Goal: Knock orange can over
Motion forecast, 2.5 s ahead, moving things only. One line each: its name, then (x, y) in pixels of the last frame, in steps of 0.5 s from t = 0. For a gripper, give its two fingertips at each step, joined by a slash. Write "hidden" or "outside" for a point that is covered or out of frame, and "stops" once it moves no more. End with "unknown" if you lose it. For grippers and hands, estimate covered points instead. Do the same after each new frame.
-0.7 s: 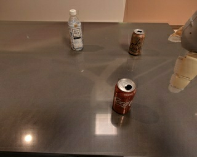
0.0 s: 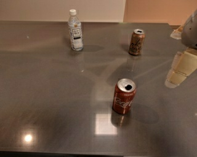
robot gripper: (169, 85)/(173, 36) (167, 75)/(176, 33) (165, 65)/(180, 30) (164, 59)/(182, 29) (165, 57)/(183, 31) (166, 57)/(184, 33)

